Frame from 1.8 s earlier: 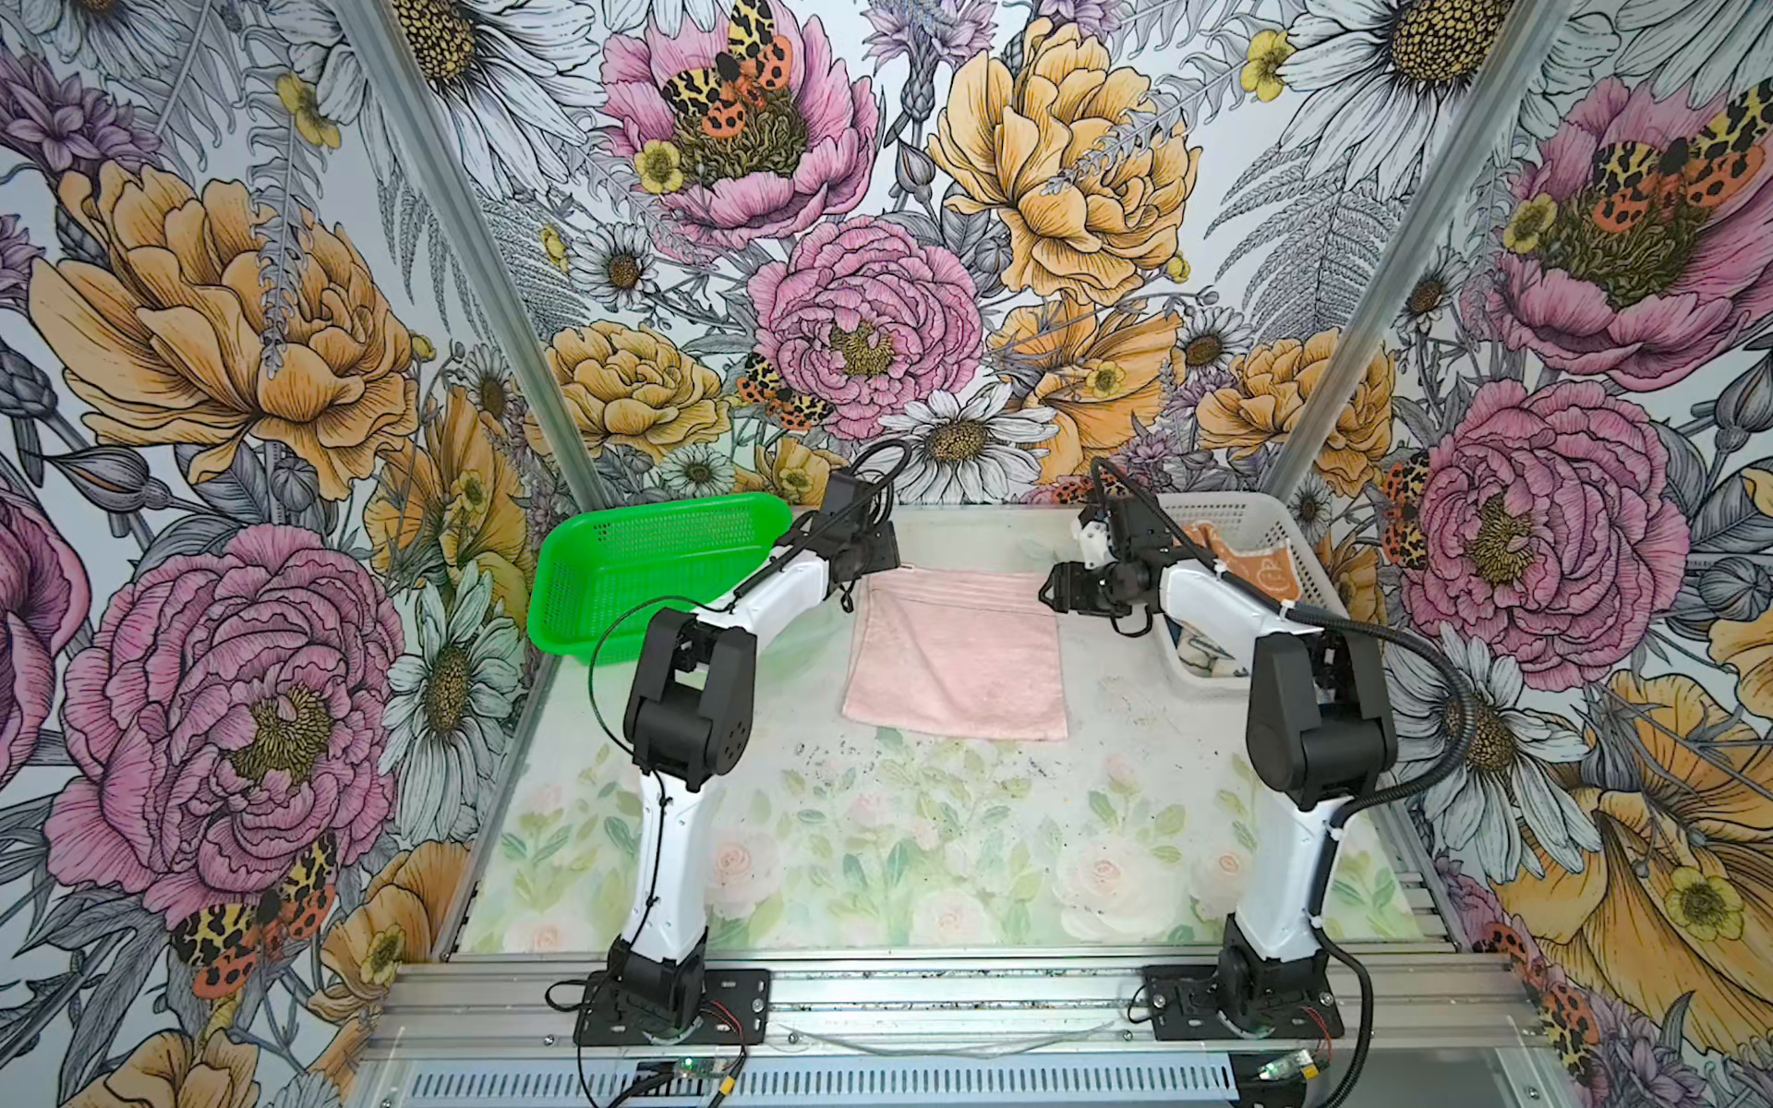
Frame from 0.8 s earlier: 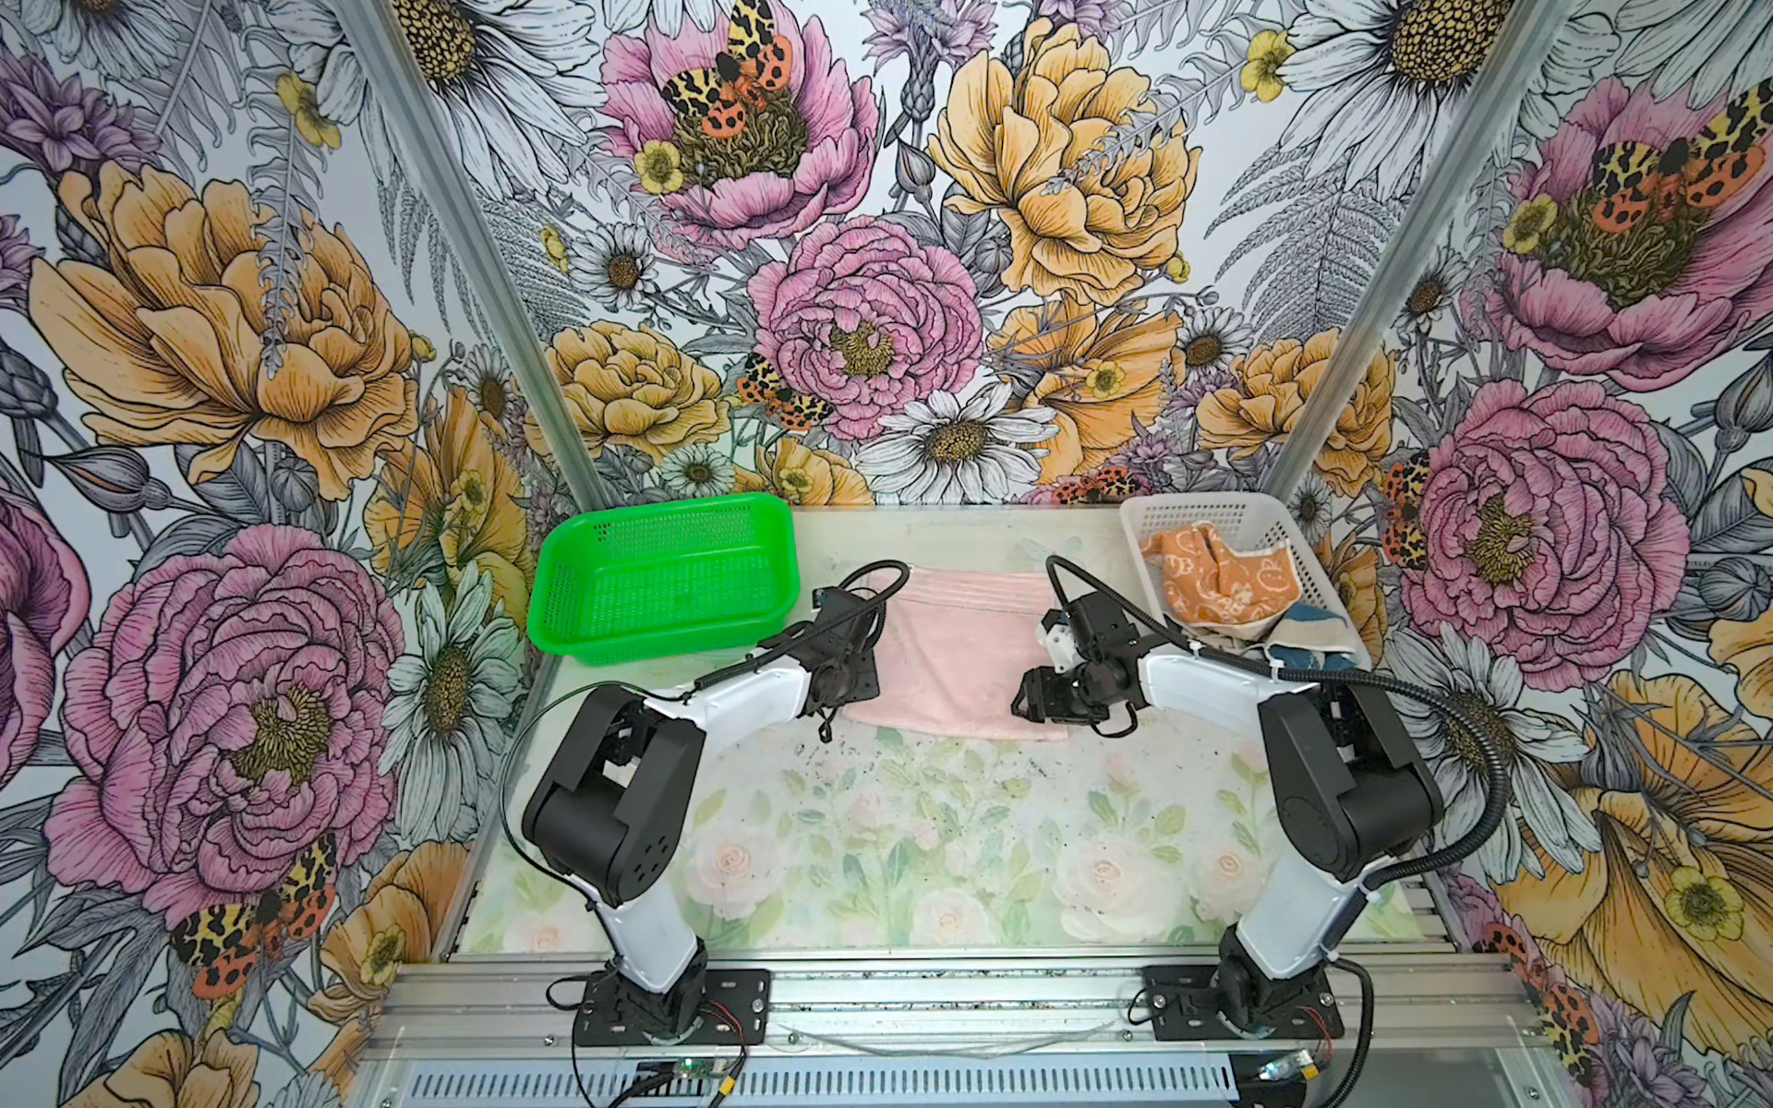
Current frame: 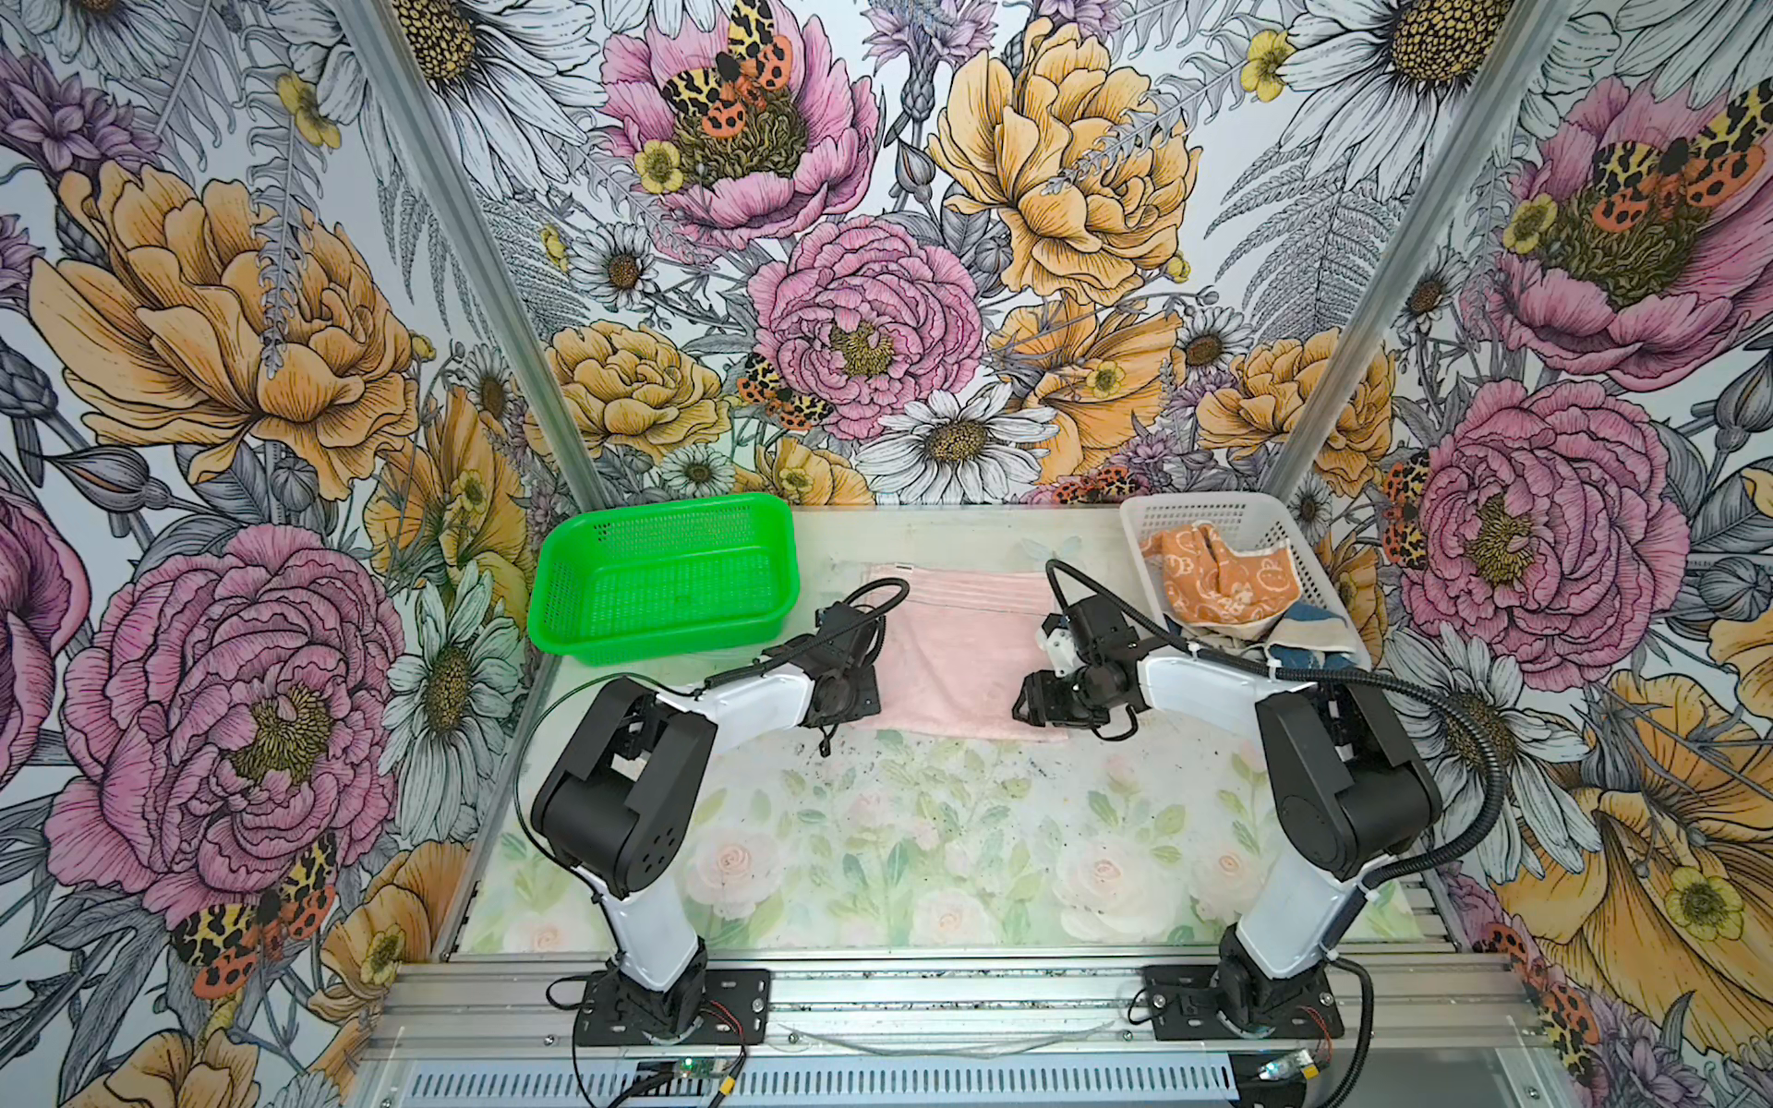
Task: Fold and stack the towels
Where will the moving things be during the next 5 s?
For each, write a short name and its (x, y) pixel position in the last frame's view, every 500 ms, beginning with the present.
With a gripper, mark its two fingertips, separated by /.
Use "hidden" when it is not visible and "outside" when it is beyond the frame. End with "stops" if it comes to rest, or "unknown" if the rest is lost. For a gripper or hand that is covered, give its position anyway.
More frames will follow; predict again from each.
pink towel: (956, 656) (947, 665) (947, 665) (947, 665) (952, 671) (961, 711) (966, 749) (972, 731) (964, 711) stops
left gripper: (876, 715)/(848, 720) (862, 751)/(853, 753) (862, 757)/(854, 760) (865, 759)/(857, 762) (869, 763)/(861, 766) (876, 804)/(868, 807) (882, 836)/(874, 839) (884, 787)/(878, 789) (868, 710)/(859, 715) (872, 676)/(862, 679) (881, 664)/(861, 669)
right gripper: (1011, 712)/(1039, 729) (1014, 717)/(1042, 734) (1034, 731)/(1056, 749) (1042, 740)/(1058, 752) (1054, 747)/(1063, 756) (1064, 782)/(1073, 792) (1069, 799)/(1078, 809) (1069, 753)/(1078, 762) (1073, 702)/(1079, 711) (1064, 684)/(1074, 694) (1054, 667)/(1071, 688)

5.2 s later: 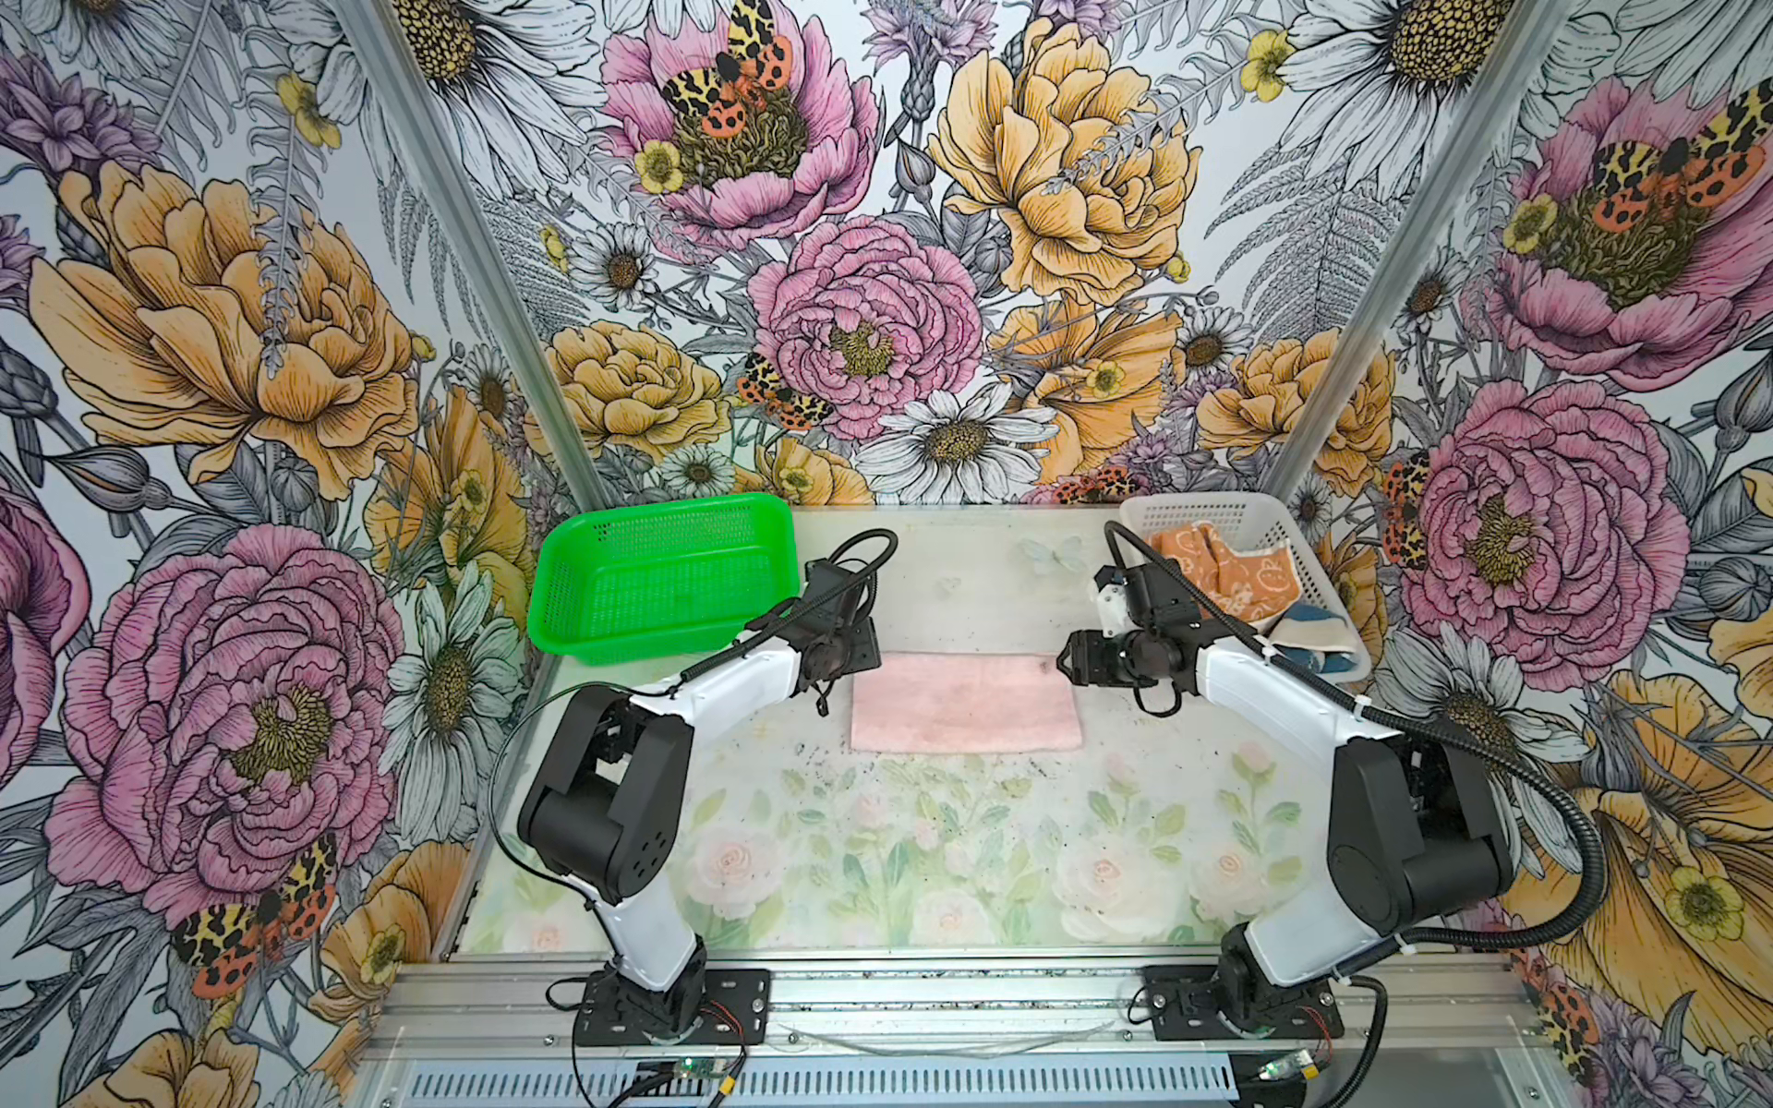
pink towel: (964, 704) (964, 704) (964, 704) (964, 704) (964, 699) (964, 695) (885, 630) (817, 582) (767, 555) (747, 561) (734, 568)
left gripper: (881, 662)/(859, 668) (884, 706)/(862, 720) (889, 715)/(864, 729) (881, 712)/(867, 720) (892, 697)/(881, 704) (903, 681)/(895, 687) (852, 586)/(843, 588) (791, 529)/(783, 529) (723, 511)/(715, 511) (682, 534)/(674, 534) (665, 557)/(657, 557)
right gripper: (1055, 659)/(1075, 684) (1003, 690)/(1028, 709) (997, 692)/(1022, 712) (992, 690)/(1017, 709) (985, 688)/(1012, 711) (978, 687)/(1008, 712) stops

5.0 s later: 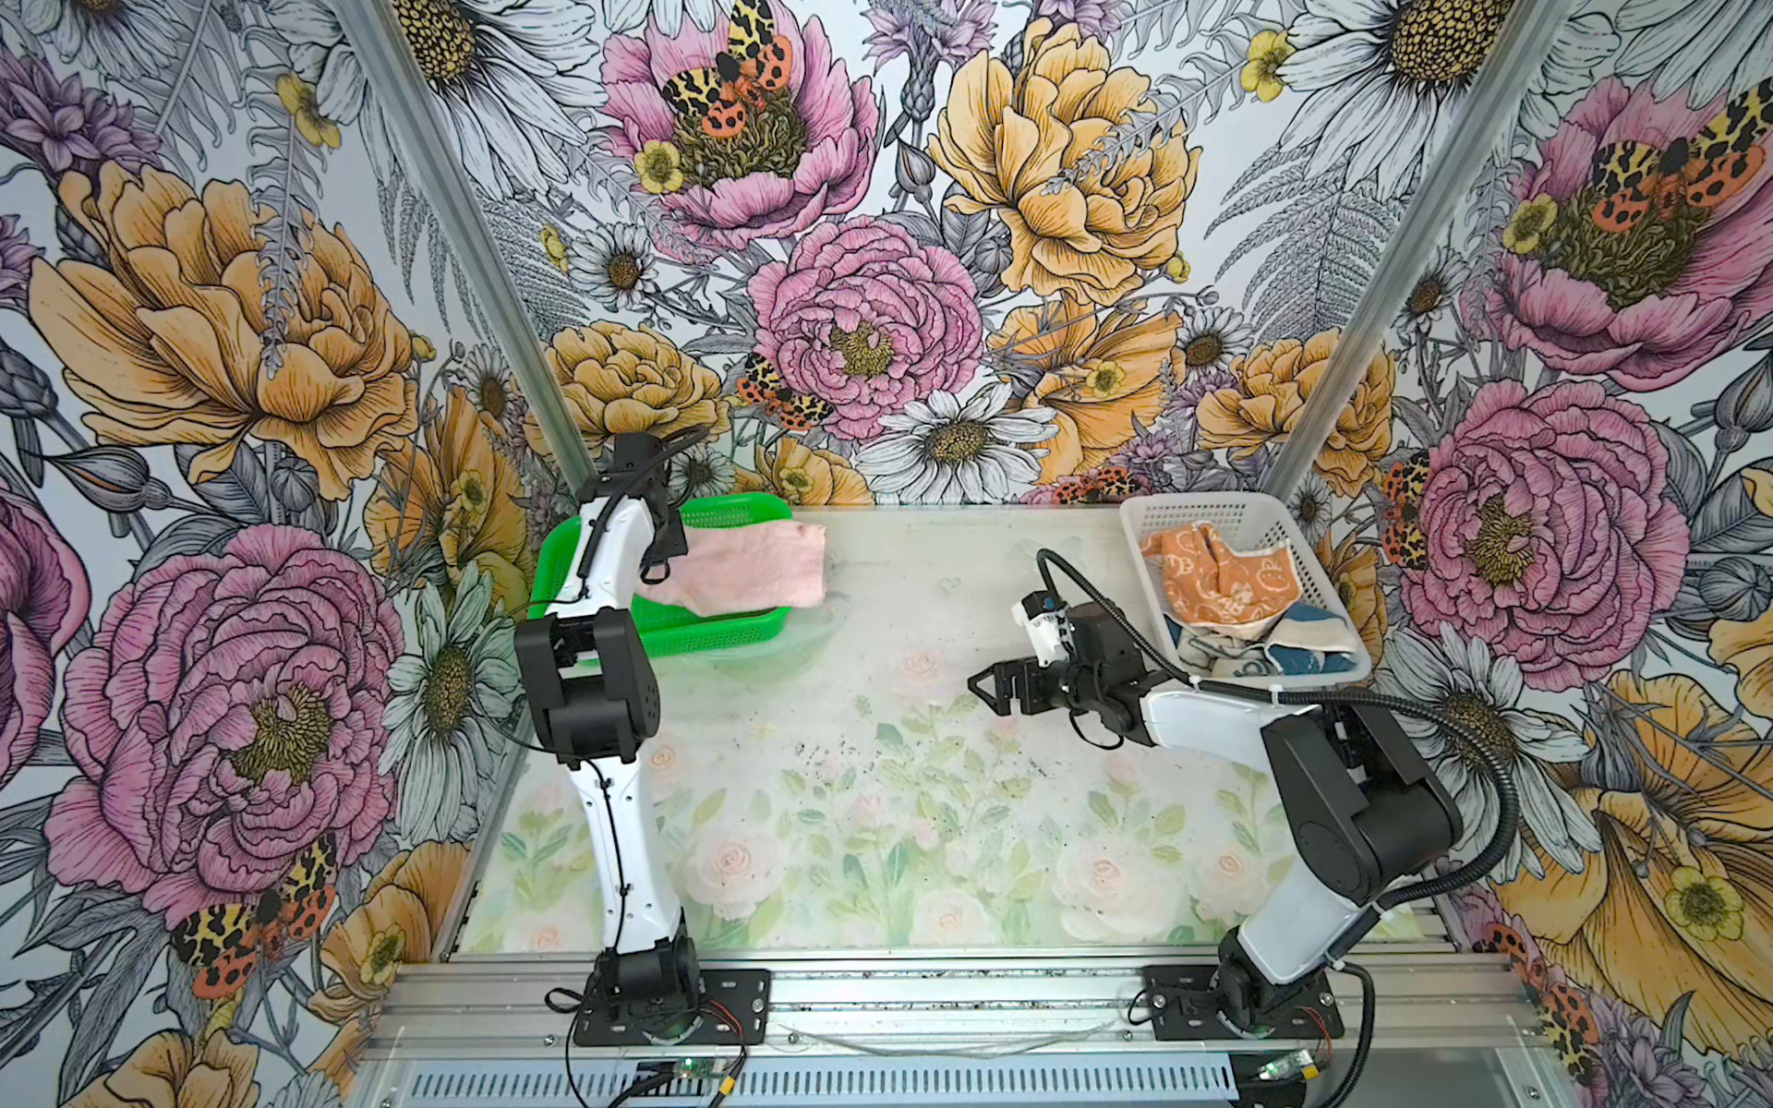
pink towel: (734, 568) (687, 590) stops
orange rabbit-print towel: (1222, 576) (1222, 576) (1222, 576) (1222, 576) (1222, 576) (1222, 576) (1222, 576) (1222, 576) (1222, 576) (1216, 576) (1149, 537)
left gripper: (665, 557)/(657, 557) (646, 573)/(637, 573) (637, 582)/(618, 584) (655, 570)/(628, 578) (733, 560)/(706, 573) (883, 608)/(847, 655) (938, 627)/(888, 683) (945, 627)/(890, 684) (943, 624)/(888, 683) (934, 615)/(881, 673) (928, 612)/(878, 668)
right gripper: (967, 681)/(1003, 715) (967, 684)/(1000, 715) (967, 684)/(1000, 715) (967, 684)/(1000, 715) (976, 684)/(1009, 718) (1023, 642)/(1047, 680) (1166, 581)/(1182, 602) (1194, 575)/(1208, 594) (1180, 587)/(1195, 605) (1175, 590)/(1183, 598) (1133, 458)/(1136, 469)

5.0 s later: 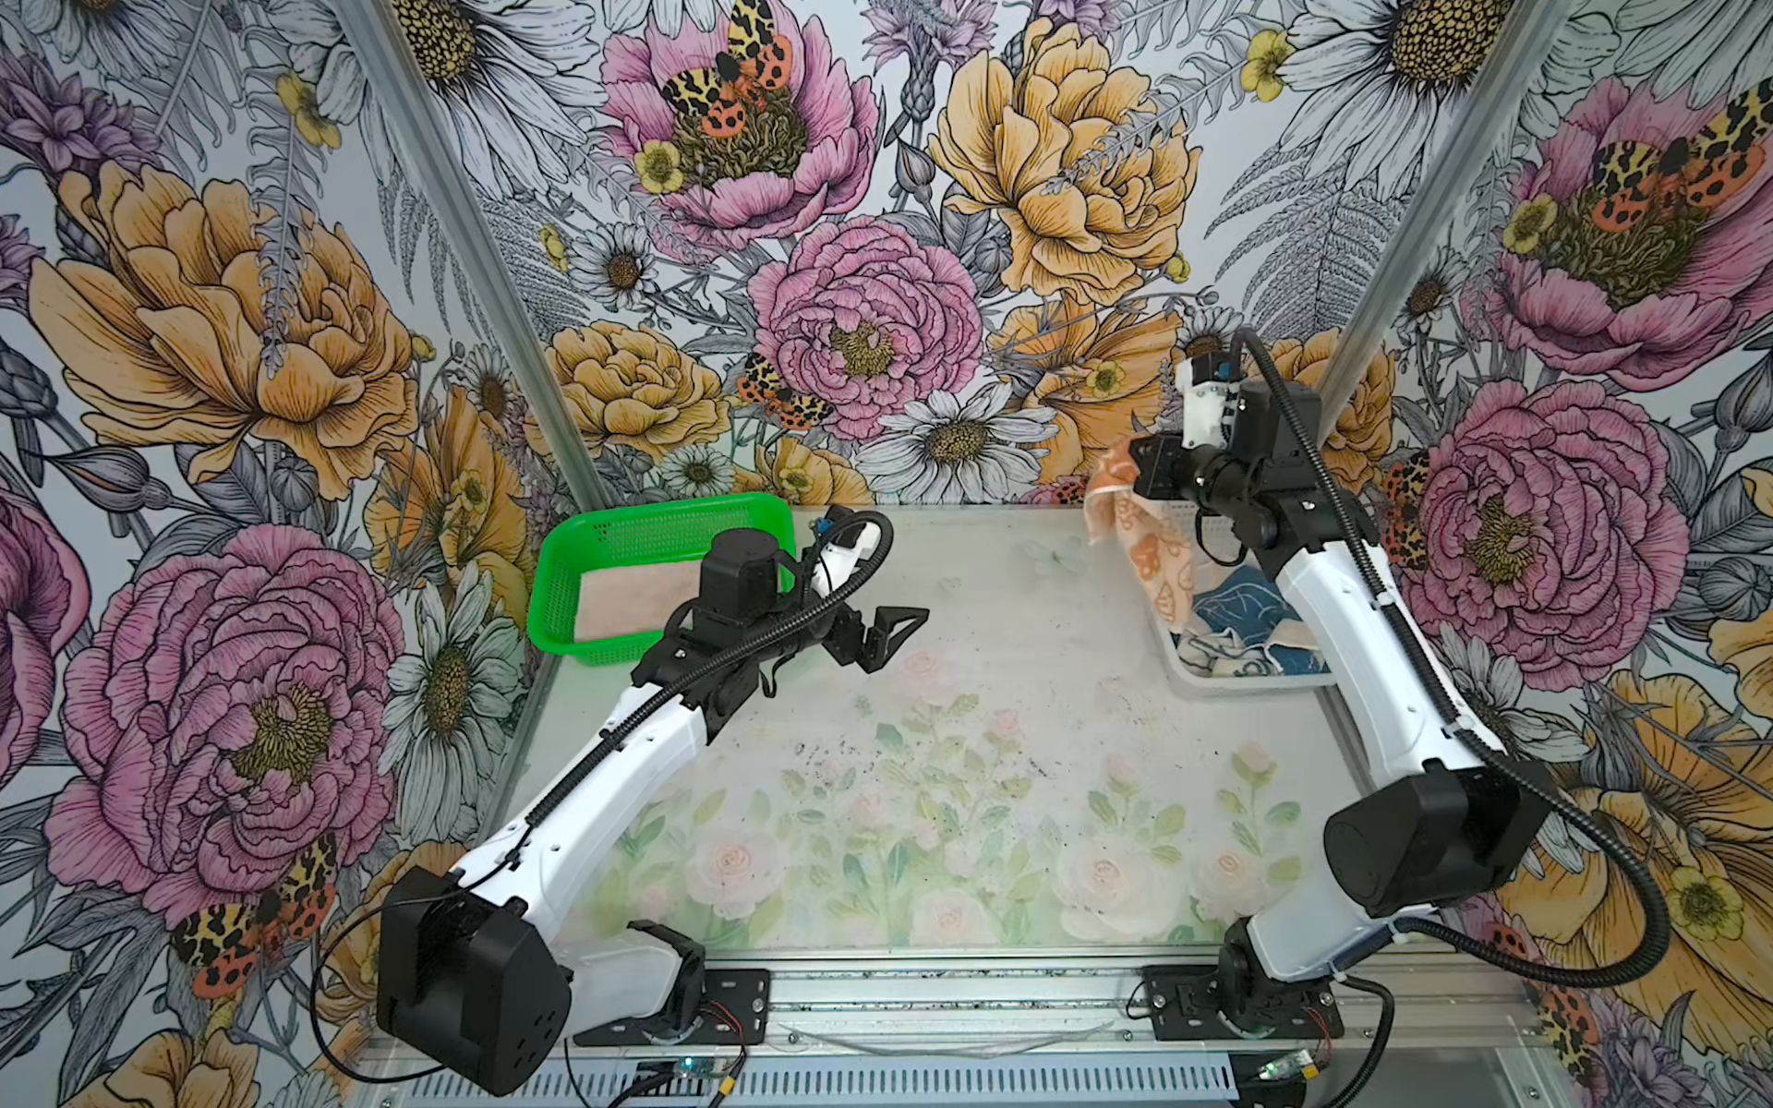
orange rabbit-print towel: (1144, 535) (958, 701) (972, 729) (972, 729) (972, 729) (972, 729) (972, 729) (970, 741) (975, 756) stops
left gripper: (928, 612)/(878, 668) (889, 590)/(845, 654) (903, 596)/(864, 643) (871, 584)/(846, 629) (843, 574)/(827, 618) (834, 571)/(820, 615) (835, 571)/(821, 615) (853, 574)/(833, 617) (924, 631)/(897, 654) (949, 693)/(924, 702) (972, 707)/(950, 717)
right gripper: (1130, 449)/(1133, 460) (1036, 626)/(1042, 634) (1069, 726)/(1083, 751) (970, 689)/(982, 716) (944, 683)/(955, 709) (935, 700)/(943, 719) (954, 699)/(959, 711) (1006, 762)/(1011, 776) (1044, 845)/(1050, 856) stops

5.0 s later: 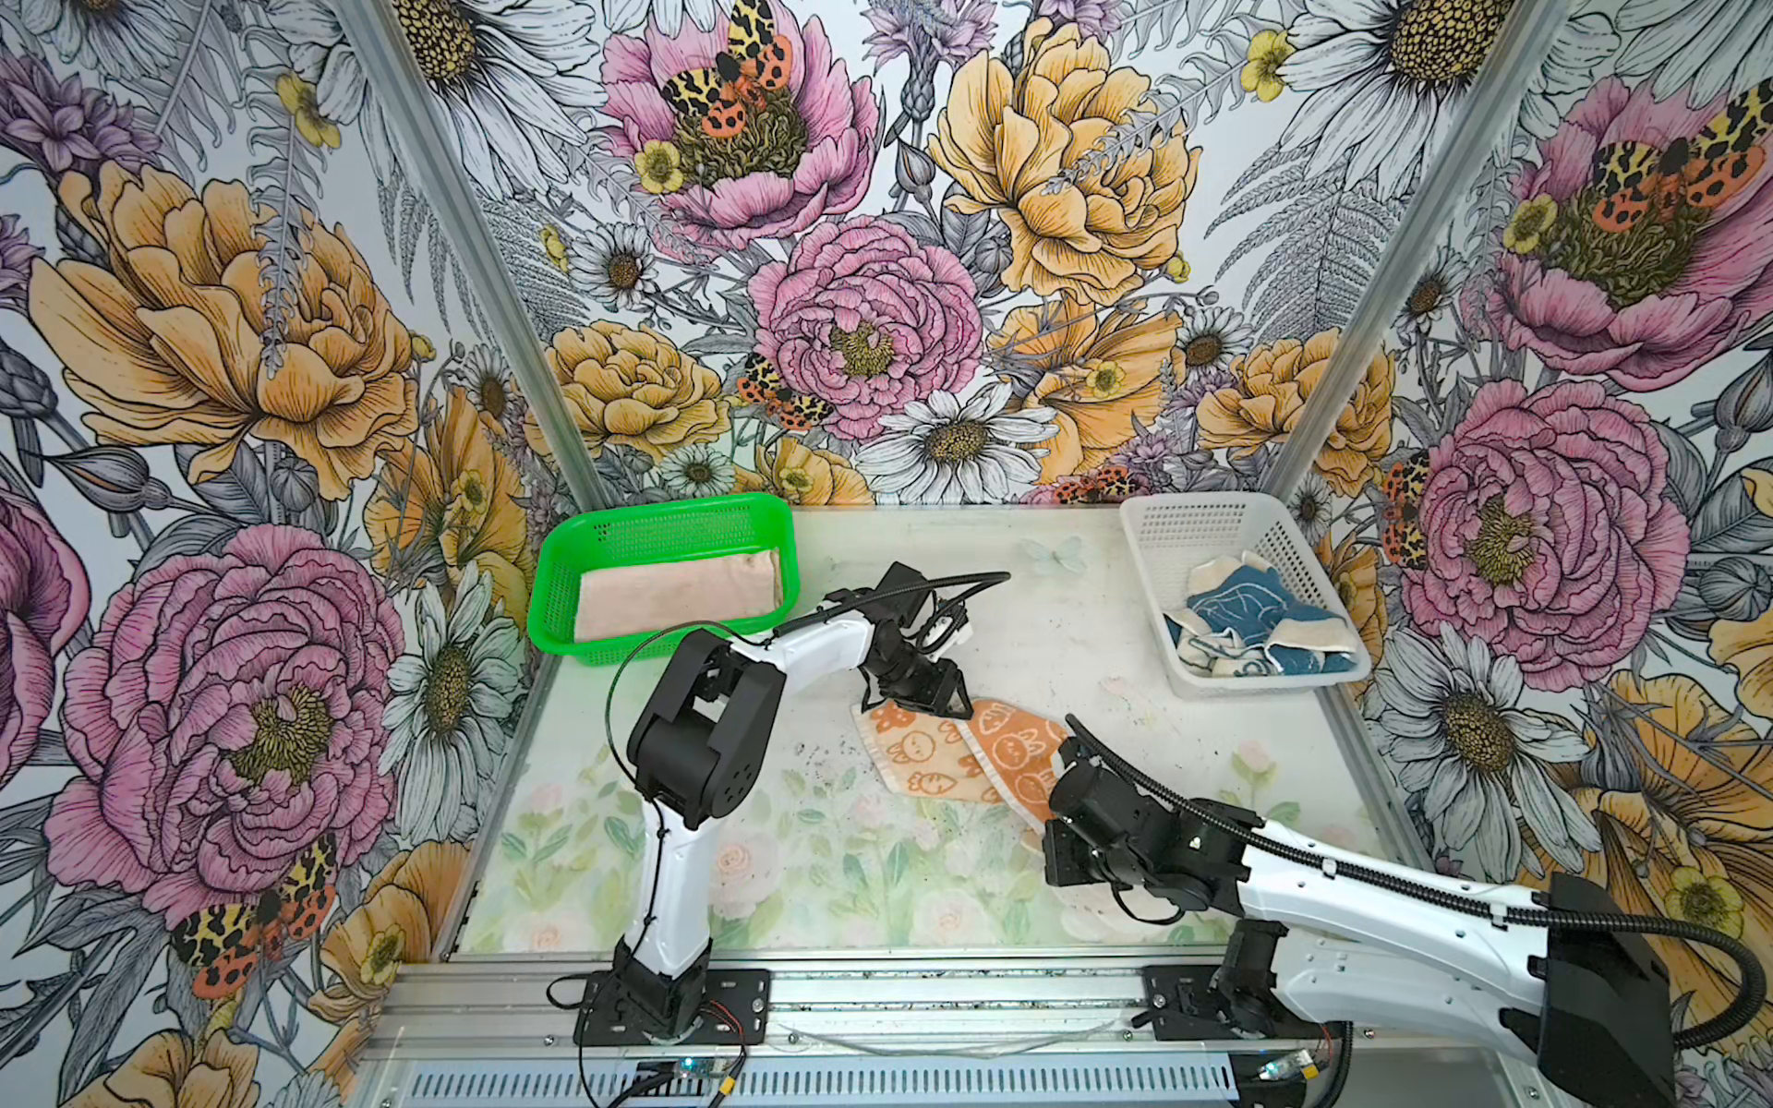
orange rabbit-print towel: (978, 756) (978, 756) (978, 756) (978, 756) (972, 724) (954, 669) (948, 626) (968, 558) (976, 574) (959, 691) (952, 711)
left gripper: (972, 706)/(950, 717) (970, 709)/(950, 717) (979, 712)/(965, 720) (978, 709)/(972, 718) (960, 623)/(954, 631) (901, 543)/(896, 553) (885, 459)/(879, 470) (893, 446)/(888, 457) (891, 585)/(886, 596) (885, 782)/(882, 792) (872, 838)/(868, 847)
right gripper: (1044, 845)/(1050, 856) (1044, 845)/(1050, 856) (1044, 845)/(1050, 856) (1044, 845)/(1050, 856) (1050, 741)/(1056, 752) (1106, 626)/(1112, 637) (1112, 515)/(1116, 526) (1090, 485)/(1094, 496) (1077, 599)/(1083, 611) (1060, 771)/(1066, 782) (1060, 817)/(1074, 839)

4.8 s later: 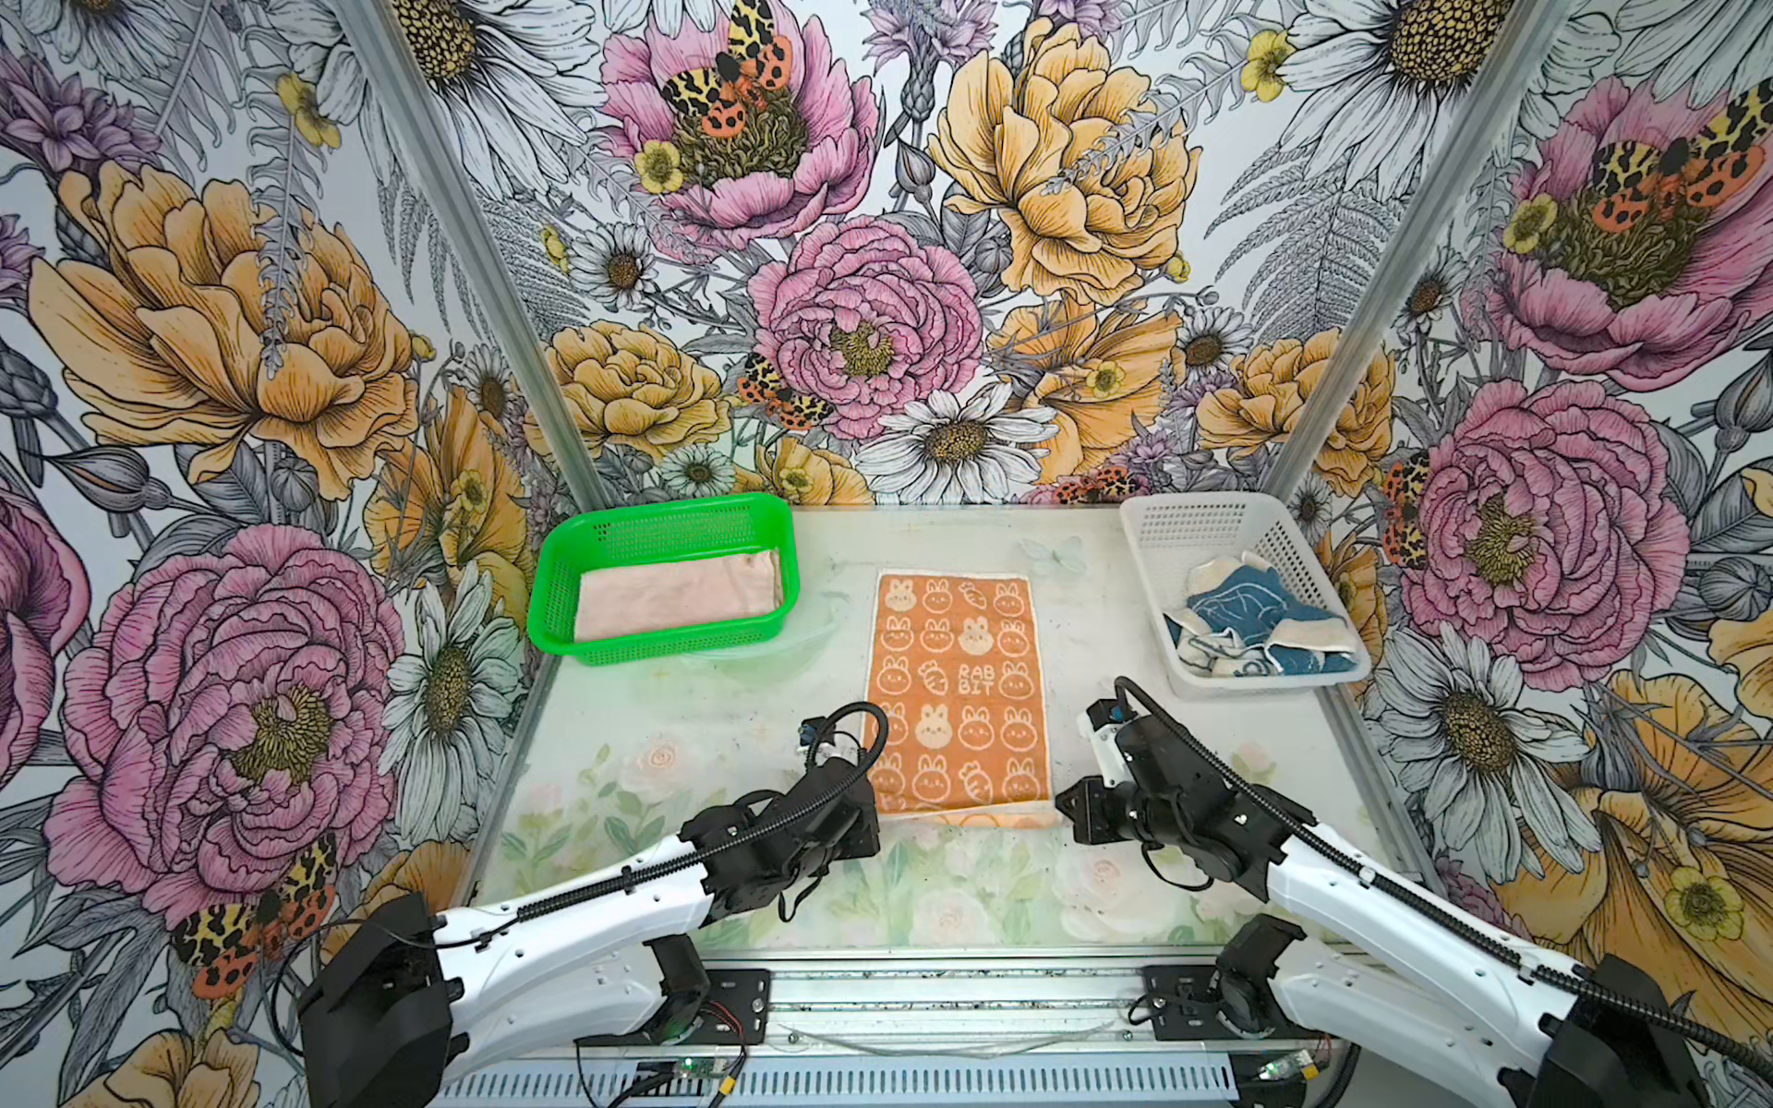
orange rabbit-print towel: (956, 701) (947, 726) (947, 726) (947, 726) (947, 726) (945, 747) (945, 776) (945, 776) (943, 777) (944, 785) (941, 743)
left gripper: (878, 820)/(876, 828) (862, 864)/(856, 875) (886, 850)/(873, 867) (848, 864)/(842, 878) (851, 861)/(845, 873) (854, 884)/(848, 893) (867, 928)/(855, 942) (859, 925)/(848, 942) (857, 927)/(848, 940) (866, 918)/(859, 927) (861, 825)/(857, 835)
right gripper: (1055, 801)/(1061, 812) (1067, 842)/(1094, 881) (1028, 859)/(1050, 892) (1022, 878)/(1044, 909) (1031, 878)/(1042, 892) (1061, 889)/(1081, 923) (1060, 886)/(1088, 927) (1045, 926)/(1072, 956) (1035, 928)/(1052, 948) (1034, 916)/(1044, 929) (1033, 819)/(1040, 830)

